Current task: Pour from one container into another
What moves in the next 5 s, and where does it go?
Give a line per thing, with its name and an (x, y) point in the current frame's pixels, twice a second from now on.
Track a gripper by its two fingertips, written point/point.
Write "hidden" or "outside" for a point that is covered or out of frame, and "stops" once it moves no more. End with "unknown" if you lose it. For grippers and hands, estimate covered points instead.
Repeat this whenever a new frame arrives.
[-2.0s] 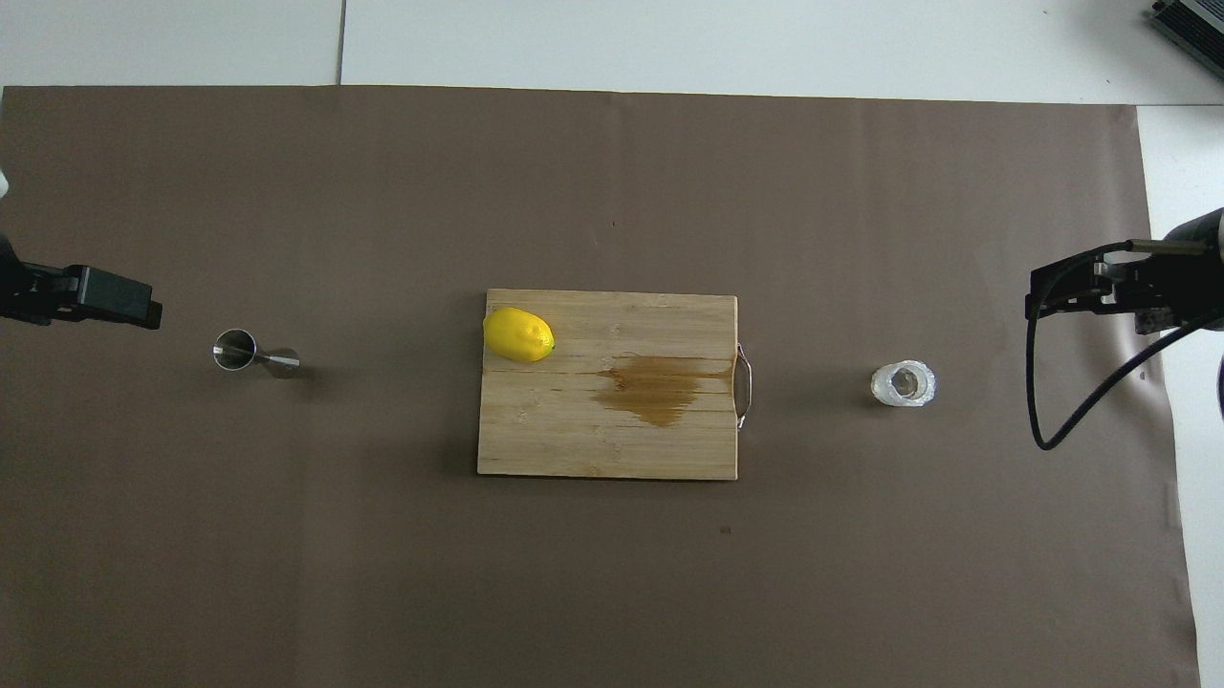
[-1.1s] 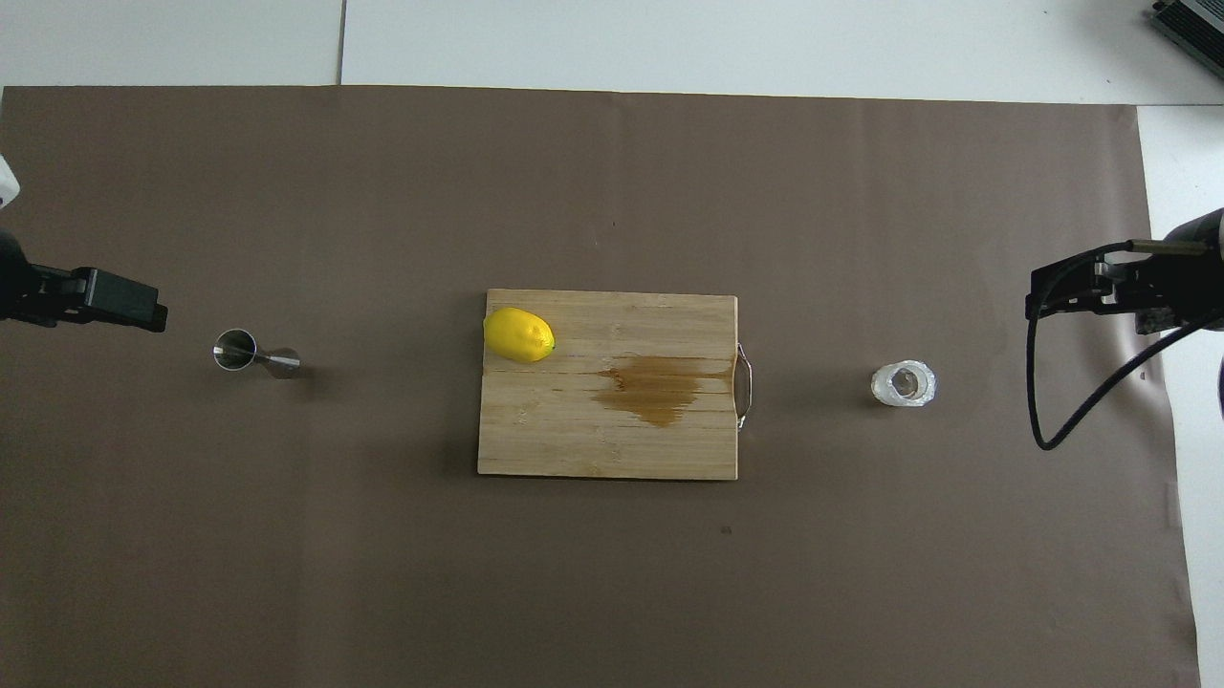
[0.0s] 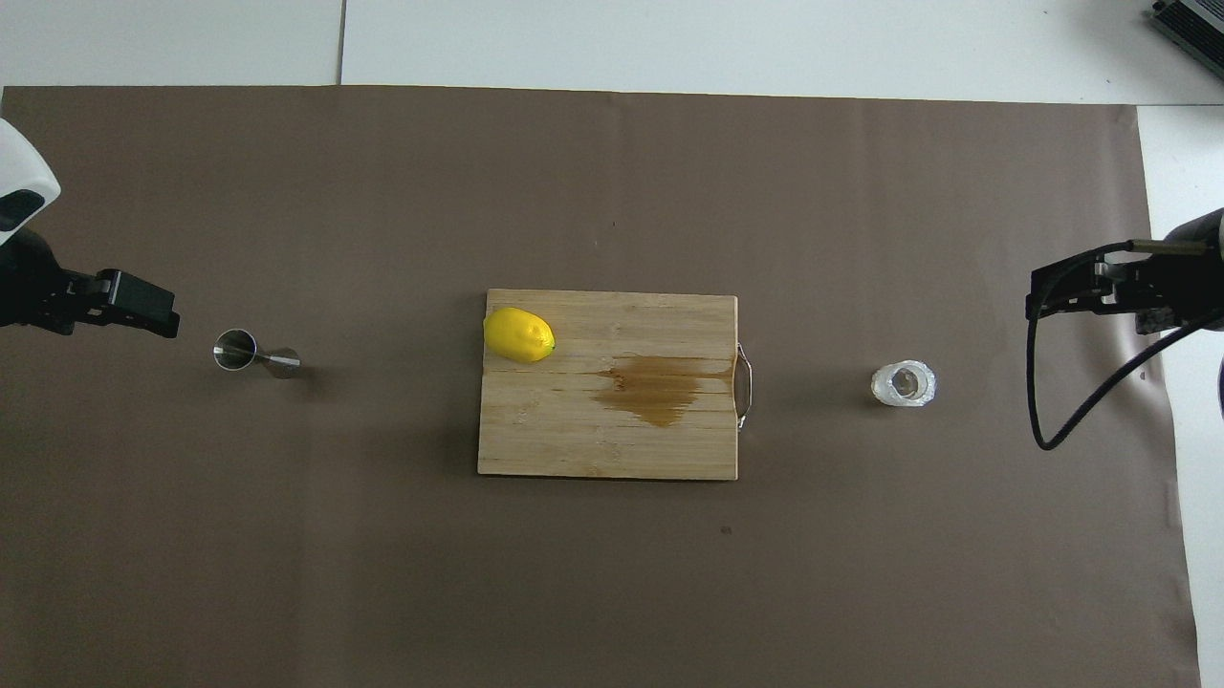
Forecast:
robot's left gripper: (167, 324)/(69, 322) (162, 314)/(68, 338) (154, 315)/(85, 364) (147, 296)/(111, 368) (163, 288)/(148, 364) (193, 292)/(188, 366) (195, 308)/(193, 381) (201, 314)/(203, 385) (226, 311)/(230, 382) (232, 320)/(237, 392) (238, 332)/(245, 404)

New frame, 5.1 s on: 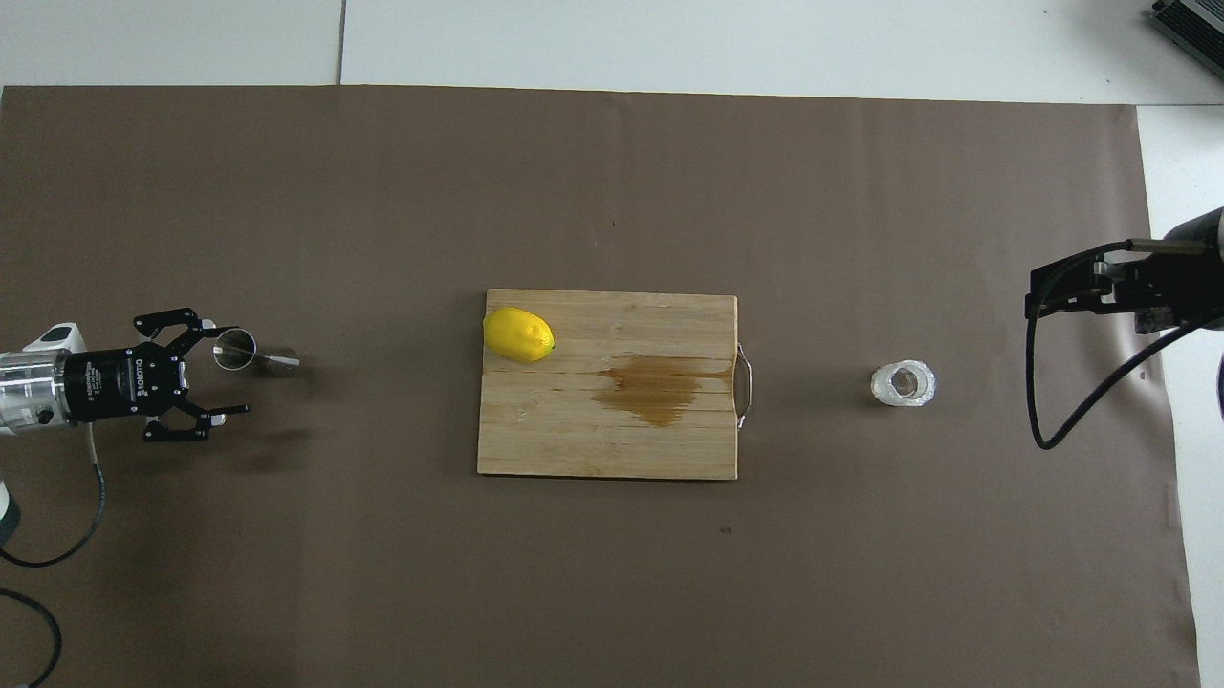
robot's left gripper: (238, 332)/(246, 403) (239, 329)/(250, 400) (239, 325)/(251, 396) (243, 322)/(257, 393) (247, 323)/(259, 393) (254, 327)/(265, 387) stops

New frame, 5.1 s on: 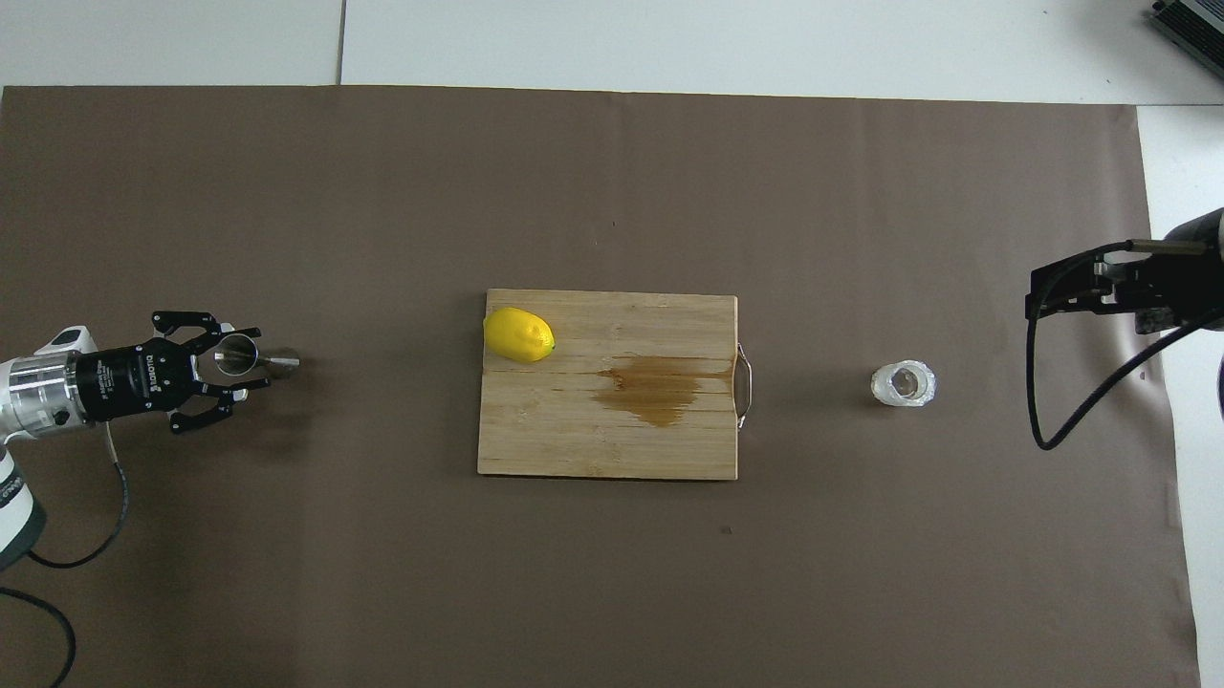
metal jigger: (256, 357) (256, 359) (244, 362) (229, 358) (220, 343) (251, 326) (355, 328) (516, 345) (601, 370) (626, 383) (636, 386)
robot's left gripper: (257, 332)/(265, 378) (258, 334)/(266, 373) (261, 341)/(265, 364) (260, 341)/(265, 361) (257, 325)/(258, 331) (282, 300)/(283, 306) (392, 292)/(395, 299) (547, 294)/(551, 300) (645, 346)/(649, 352) (656, 353)/(661, 361) (662, 355)/(672, 371)
robot's right gripper: (1137, 320)/(1037, 306) (1137, 320)/(1037, 306) (1137, 320)/(1037, 306) (1137, 320)/(1037, 306) (1137, 320)/(1037, 306) (1137, 320)/(1037, 306) (1137, 320)/(1037, 306) (1143, 325)/(1043, 310) (1157, 327)/(1057, 310) (1155, 325)/(1055, 310) (1165, 318)/(1066, 314)

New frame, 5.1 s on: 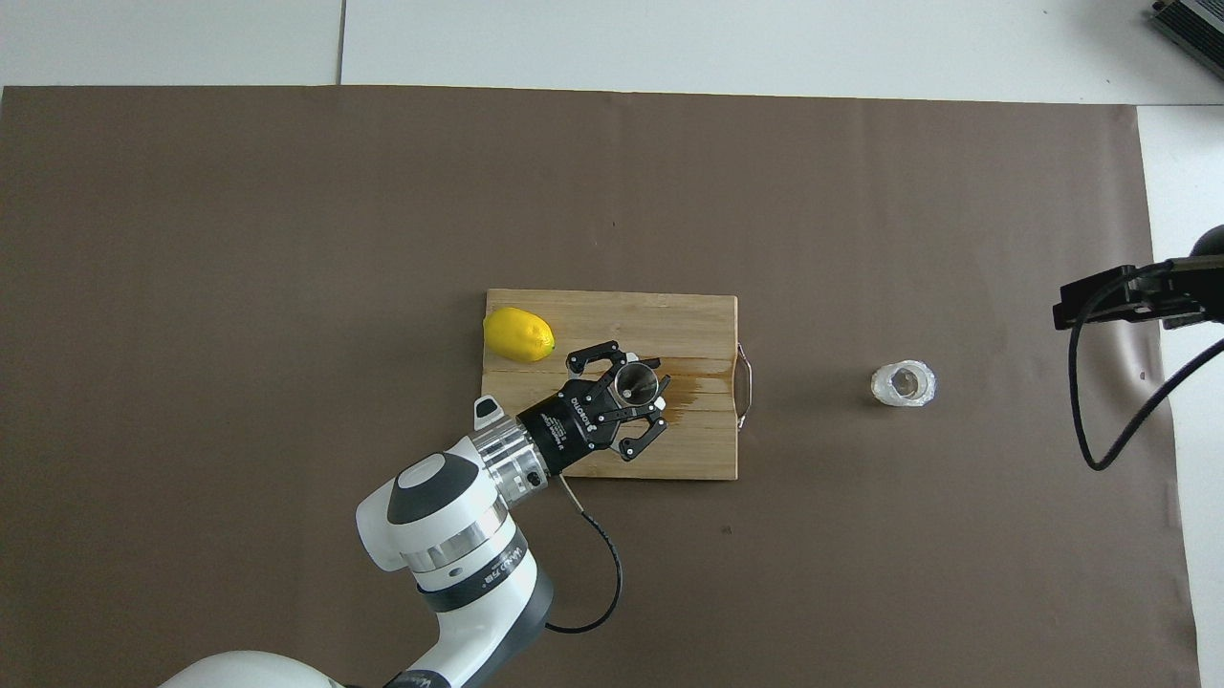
robot's left gripper: (662, 355)/(672, 371) (659, 354)/(674, 376) (643, 348)/(672, 393) (619, 343)/(661, 401) (586, 346)/(630, 402) (586, 355)/(628, 412) (583, 351)/(624, 409) (562, 341)/(603, 399) (539, 328)/(582, 389) (529, 315)/(566, 384) (523, 336)/(541, 414)
robot's right gripper: (1163, 317)/(1065, 316) (1146, 310)/(1056, 333) (1122, 313)/(1050, 364) (1054, 325)/(1020, 396) (993, 339)/(980, 412) (956, 340)/(951, 410) (934, 345)/(931, 412) (918, 350)/(915, 414) (913, 349)/(909, 413) (907, 348)/(903, 412) (896, 362)/(894, 397)

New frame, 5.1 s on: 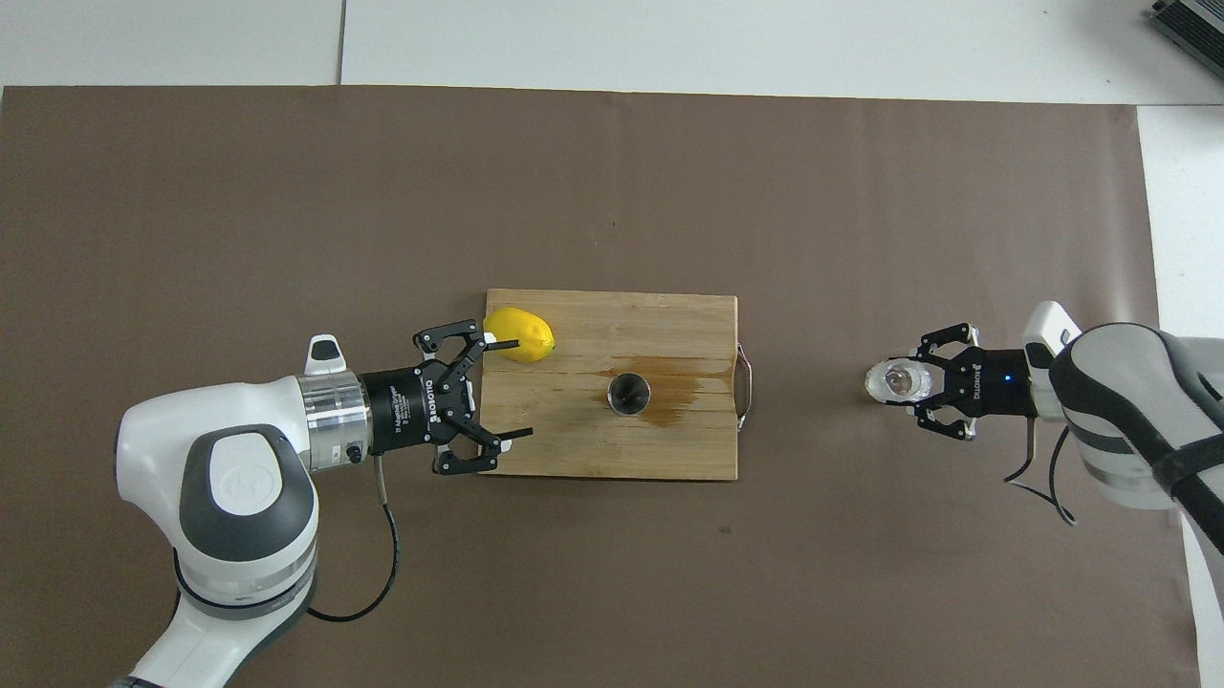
small clear glass: (899, 380) (885, 365) (850, 339) (794, 323) (733, 342) (702, 363) (683, 360) (661, 365) hidden hidden (675, 375)
robot's left gripper: (516, 341)/(531, 421) (455, 363)/(445, 442) (391, 350)/(354, 423) (338, 324)/(263, 370) (290, 281)/(198, 293) (260, 289)/(164, 289) (233, 278)/(135, 279) (174, 284)/(70, 290) (197, 280)/(100, 283) (194, 291)/(96, 289) (189, 295)/(89, 295)
robot's right gripper: (894, 362)/(892, 397) (884, 347)/(881, 382) (852, 318)/(847, 355) (802, 299)/(796, 338) (737, 322)/(736, 363) (720, 344)/(725, 386) (705, 331)/(710, 372) (684, 332)/(690, 374) (682, 348)/(692, 389) stops

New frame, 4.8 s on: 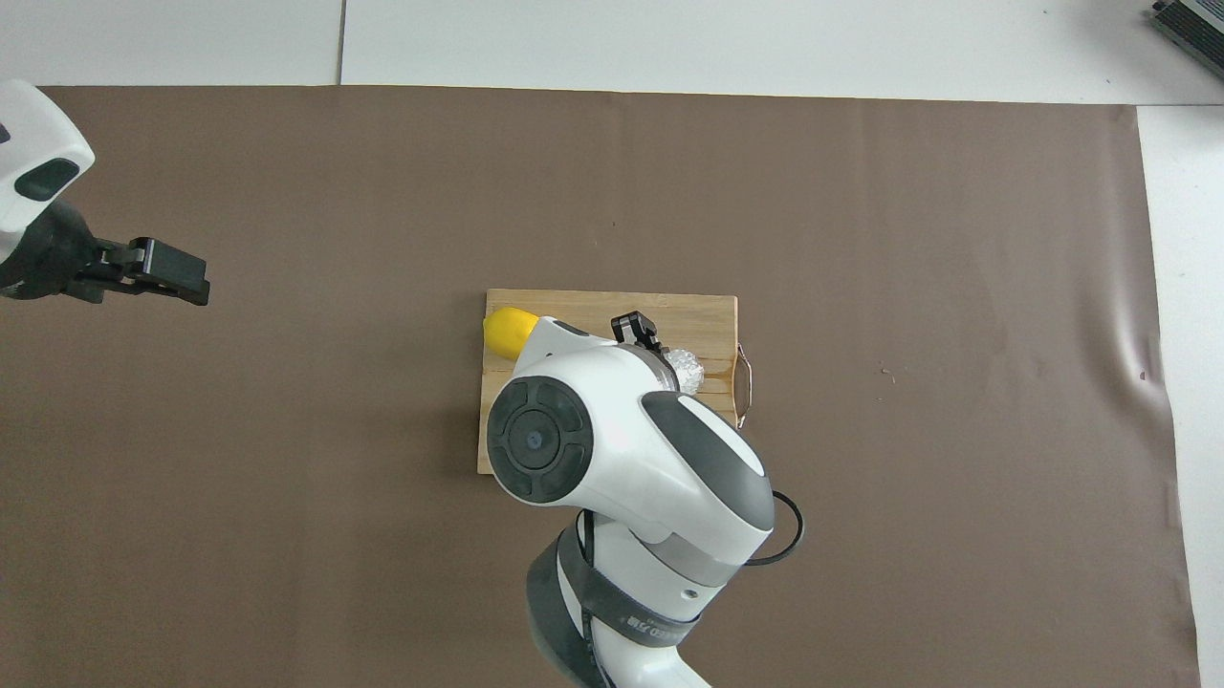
small clear glass: (675, 373) (675, 378) (666, 383) (669, 380) (671, 376) (677, 377) (695, 378) (728, 367) (773, 346) (866, 359) (893, 383)
robot's left gripper: (198, 292)/(99, 290) (181, 303)/(79, 304) (169, 305)/(65, 306) (169, 305)/(65, 305) (165, 304)/(61, 306) (165, 304)/(61, 305) (165, 304)/(62, 305) (166, 304)/(63, 305) (166, 305)/(64, 304) (150, 300)/(44, 297) (139, 298)/(31, 294)
robot's right gripper: (675, 346)/(688, 387) (676, 350)/(689, 390) (671, 352)/(686, 391) (672, 350)/(688, 389) (675, 346)/(692, 384) (673, 350)/(689, 389) (688, 351)/(699, 393) (710, 346)/(718, 388) (784, 322)/(789, 360) (872, 341)/(877, 377) (890, 367)/(895, 402)

